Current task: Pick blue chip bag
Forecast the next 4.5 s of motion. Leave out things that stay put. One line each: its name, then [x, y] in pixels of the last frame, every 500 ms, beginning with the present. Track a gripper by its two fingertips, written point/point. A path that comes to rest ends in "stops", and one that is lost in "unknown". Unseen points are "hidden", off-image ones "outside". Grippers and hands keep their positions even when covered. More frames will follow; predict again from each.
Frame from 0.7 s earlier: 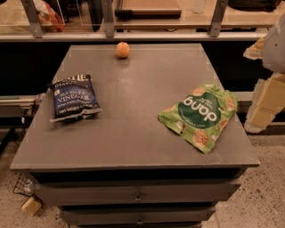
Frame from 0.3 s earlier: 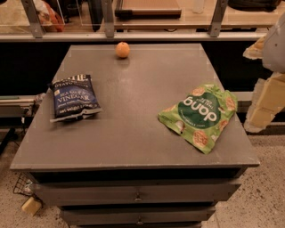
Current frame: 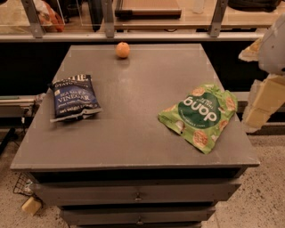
robot gripper: [248, 129]/[241, 56] [205, 129]/[204, 66] [173, 124]/[179, 66] [154, 118]/[163, 63] [130, 117]/[144, 65] [97, 116]/[117, 69] [80, 121]/[101, 77] [73, 123]/[92, 85] [75, 116]/[88, 93] [77, 110]/[85, 99]

